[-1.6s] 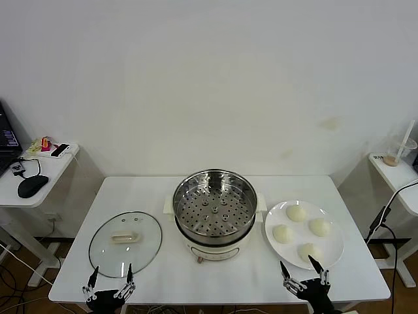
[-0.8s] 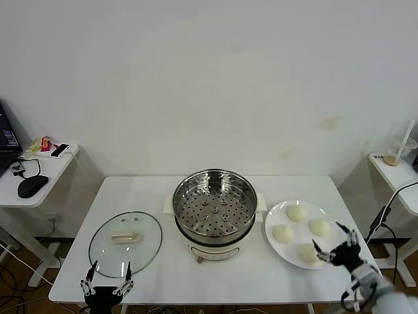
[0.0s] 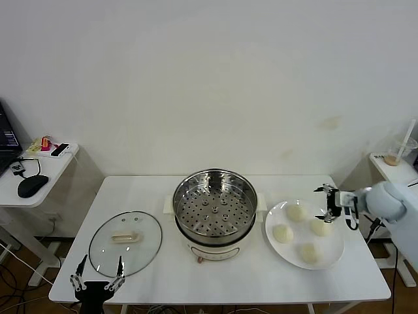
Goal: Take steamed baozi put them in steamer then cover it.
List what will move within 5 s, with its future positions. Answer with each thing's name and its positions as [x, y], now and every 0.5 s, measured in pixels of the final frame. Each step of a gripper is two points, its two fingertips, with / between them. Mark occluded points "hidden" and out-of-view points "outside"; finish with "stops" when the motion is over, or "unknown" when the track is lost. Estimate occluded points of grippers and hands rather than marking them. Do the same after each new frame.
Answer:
white baozi: [297, 213] [297, 213] [297, 213] [297, 212] [298, 202] [285, 187] [248, 185] [218, 183] [213, 187] stops
robot's left gripper: [85, 256]/[118, 257] [77, 255]/[110, 255] [75, 254]/[109, 254] [75, 253]/[109, 254] [78, 251]/[111, 252] [77, 250]/[110, 251] [70, 249]/[104, 249] [64, 249]/[99, 249] [61, 248]/[96, 247] [63, 245]/[98, 244] [71, 238]/[106, 238]
robot's right gripper: [312, 195]/[314, 218] [303, 201]/[306, 221] [298, 203]/[302, 222] [298, 207]/[301, 221] [300, 192]/[303, 206] [274, 157]/[278, 173] [226, 165]/[235, 180] [209, 181]/[222, 192] [206, 184]/[220, 192] [204, 178]/[224, 191] [238, 167]/[254, 188]

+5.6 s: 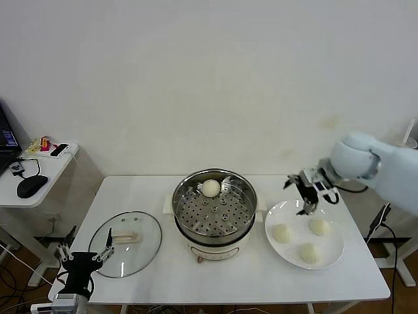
white baozi: [283, 234] [283, 234] [283, 233] [282, 233] [285, 227] [293, 199] [252, 180] [212, 189] [198, 200] [194, 205] [194, 205]
robot's left gripper: [75, 227]/[109, 229] [68, 226]/[102, 228] [65, 228]/[99, 229] [63, 228]/[98, 229] [63, 227]/[97, 228] [67, 223]/[101, 224] [66, 222]/[100, 223] [62, 221]/[96, 221] stops
robot's right gripper: [292, 198]/[302, 223] [296, 216]/[304, 240] [285, 221]/[291, 244] [281, 224]/[286, 242] [287, 220]/[291, 235] [290, 181]/[293, 198] [238, 167]/[240, 185] [204, 188]/[205, 205] [196, 197]/[196, 214] [196, 192]/[196, 213] [215, 179]/[219, 203]

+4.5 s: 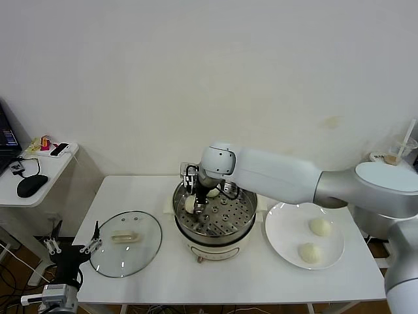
white baozi: [310, 253] [310, 253] [310, 253] [310, 253] [310, 253] [310, 253] [312, 241] [313, 229] [297, 197] [254, 184] [223, 204]
robot's left gripper: [61, 222]/[96, 222] [63, 220]/[98, 221] [71, 219]/[106, 221] [77, 220]/[111, 222] [75, 222]/[108, 224] [72, 223]/[106, 224] [70, 222]/[104, 224] [69, 221]/[103, 223] [71, 222]/[105, 223] [67, 225]/[102, 226] [61, 227]/[96, 227]
robot's right gripper: [196, 192]/[196, 213] [215, 179]/[219, 203] [280, 188]/[289, 213] [318, 223]/[326, 249] [316, 238]/[324, 263] [312, 240]/[319, 264] [309, 244]/[313, 261] [313, 227]/[317, 244] [297, 179]/[300, 197] [243, 172]/[250, 190] [215, 201]/[228, 216]

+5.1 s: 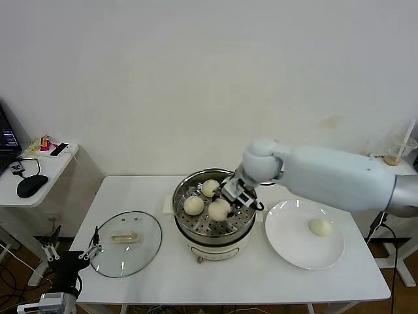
white baozi: [219, 210] [213, 222] stops
white baozi: [320, 227] [320, 227] [320, 227] [320, 227] [320, 227] [320, 227] [320, 227] [320, 227] [318, 222] [313, 202] [282, 195]
robot's left gripper: [60, 227]/[95, 227] [56, 228]/[91, 228] [56, 228]/[91, 227] [59, 223]/[94, 224] [69, 218]/[104, 221] [73, 219]/[106, 222] [69, 220]/[103, 223] [65, 221]/[100, 223] [65, 220]/[100, 222] [68, 218]/[102, 220] [72, 219]/[106, 222]
robot's right gripper: [213, 205]/[227, 219] [208, 216]/[224, 227] [209, 209]/[230, 224] [229, 176]/[244, 197] [286, 176]/[294, 200] [323, 202]/[331, 225] [327, 213]/[333, 236] [320, 217]/[325, 239] [320, 220]/[323, 235] [315, 197]/[318, 213] [268, 163]/[270, 181]

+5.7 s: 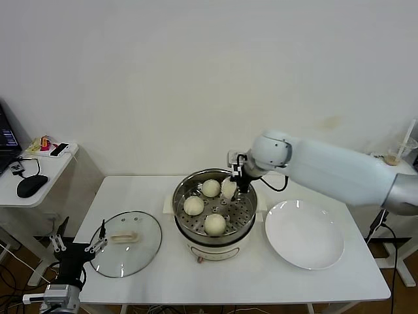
white baozi: [231, 188] [229, 199] stops
robot's left gripper: [68, 218]/[102, 221] [67, 219]/[101, 221] [67, 219]/[101, 222] [69, 218]/[103, 221] [79, 220]/[112, 222] [83, 215]/[112, 224] [102, 223]/[113, 240] [113, 226]/[117, 244] [118, 219]/[121, 236] [121, 213]/[124, 230] [121, 216]/[123, 225]
robot's right gripper: [233, 184]/[233, 201] [231, 191]/[230, 208] [233, 186]/[232, 208] [239, 166]/[235, 190] [240, 145]/[222, 166] [320, 180]/[292, 186] [387, 227]/[355, 224] [398, 242]/[364, 237] [392, 248]/[358, 244] [390, 251]/[356, 247] [389, 251]/[355, 247]

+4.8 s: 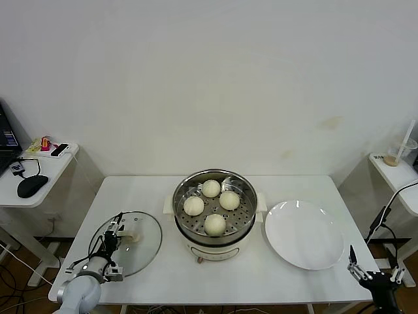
glass lid with cream handle: [125, 244] [120, 242] [108, 224] [112, 206] [147, 196] [184, 194] [210, 196] [214, 201] stops
robot's left gripper: [121, 213]/[123, 226] [120, 218]/[121, 222] [110, 205]/[110, 207] [102, 178]/[103, 180] [139, 166]/[140, 168] [187, 167]/[188, 169] [208, 167]/[208, 169] [212, 173]/[212, 175] [214, 175]/[214, 177] [214, 176]/[215, 179] [211, 170]/[213, 185]
robot's right gripper: [389, 251]/[356, 247] [386, 250]/[353, 246] [379, 245]/[346, 243] [374, 244]/[341, 243] [360, 245]/[329, 245] [347, 246]/[317, 248] [341, 249]/[312, 251] [338, 249]/[310, 252] [335, 250]/[307, 254] stops

